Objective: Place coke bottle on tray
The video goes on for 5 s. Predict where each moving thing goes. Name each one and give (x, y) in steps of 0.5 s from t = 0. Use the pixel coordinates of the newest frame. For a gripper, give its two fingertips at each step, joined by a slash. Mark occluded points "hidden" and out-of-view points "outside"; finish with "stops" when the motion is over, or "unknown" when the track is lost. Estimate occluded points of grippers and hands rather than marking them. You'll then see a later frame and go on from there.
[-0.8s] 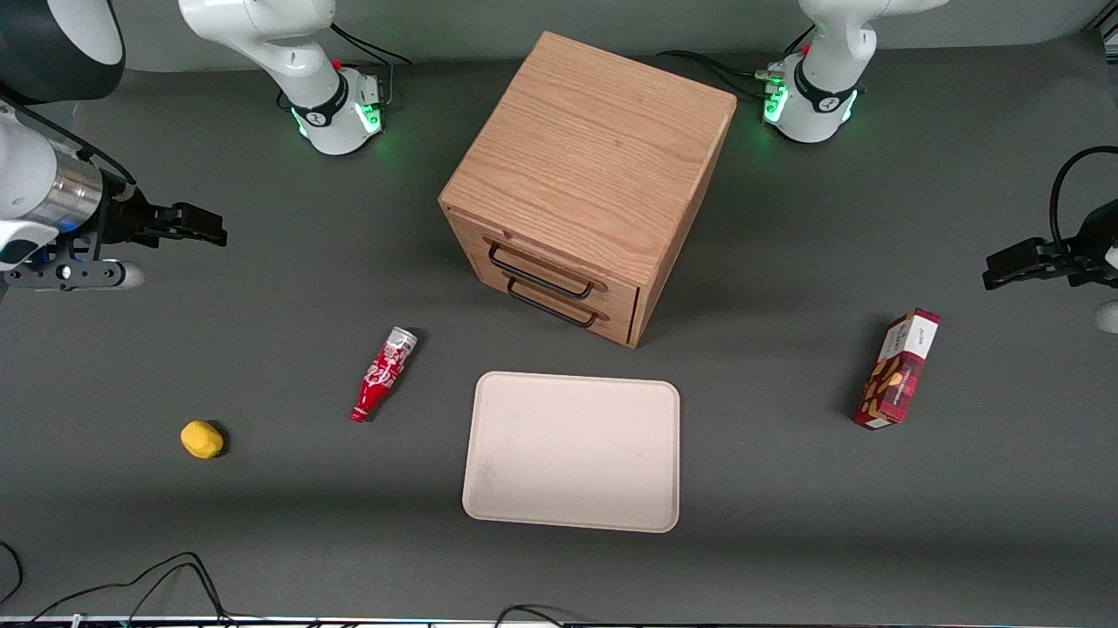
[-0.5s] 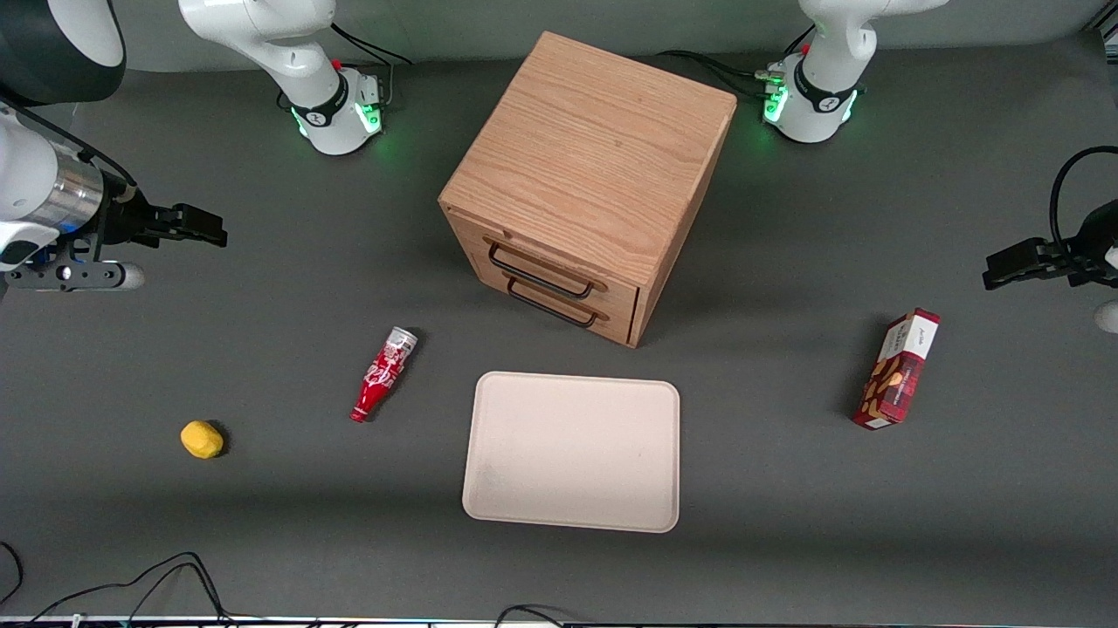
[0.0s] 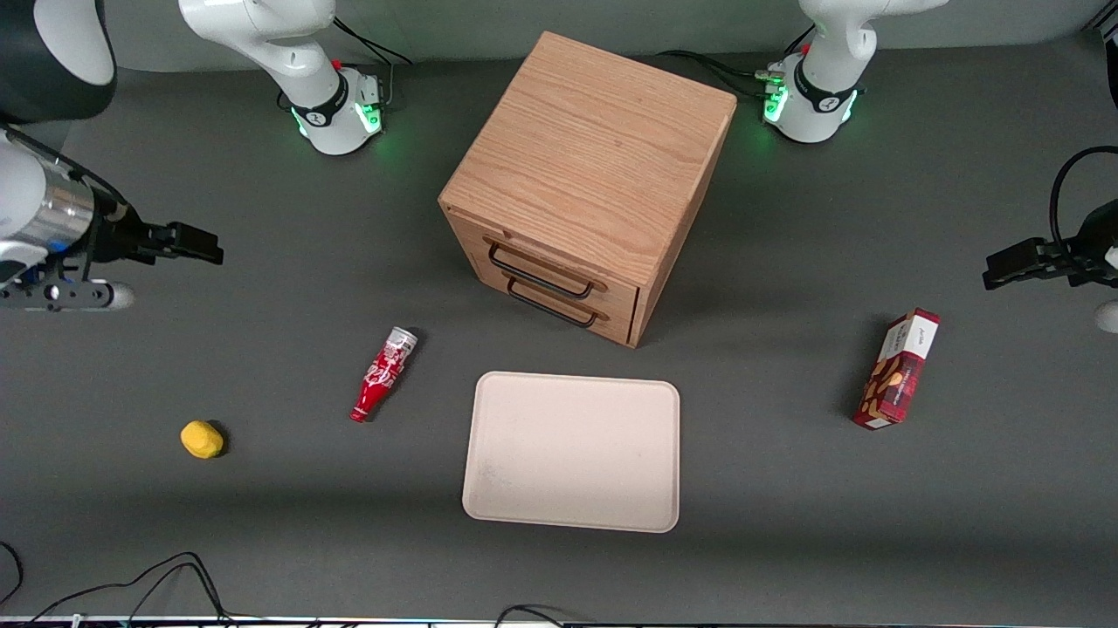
red coke bottle: (384, 372) (384, 372) (384, 372) (384, 372) (384, 372) (384, 372) (383, 373) (374, 374) (344, 364) (261, 323) (244, 321)
gripper: (157, 257)/(219, 256) (241, 328)/(292, 341) (324, 351)/(364, 376) (357, 345)/(391, 371) (371, 353)/(403, 378) (372, 355)/(404, 380) (376, 359)/(402, 378) (380, 362)/(399, 377) (350, 357)/(371, 373) (243, 296)/(272, 313) (225, 298)/(258, 315)

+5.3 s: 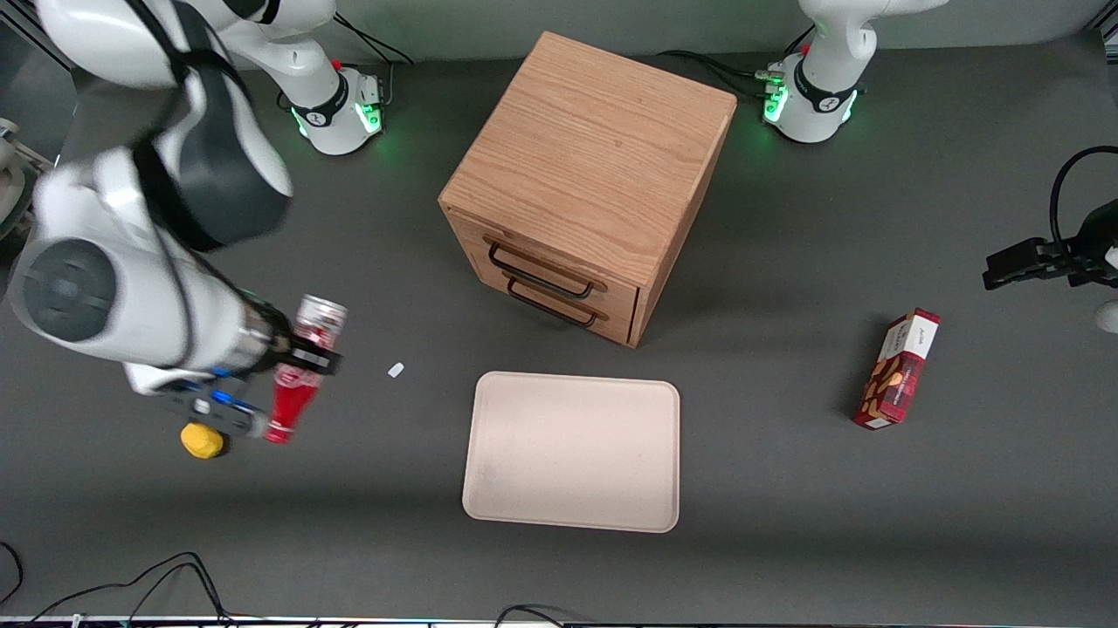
red coke bottle: (302, 366) (451, 433) (481, 445) (486, 454) (491, 454) (500, 455) (503, 455) stops
gripper: (292, 345)/(326, 358) (437, 418)/(468, 424) (466, 431)/(495, 434) (474, 443)/(502, 446) (473, 445)/(507, 448) (465, 446)/(512, 450) (464, 447)/(512, 451) (447, 443)/(497, 448) (360, 403)/(416, 408) (187, 297)/(248, 296) (139, 245)/(202, 248)

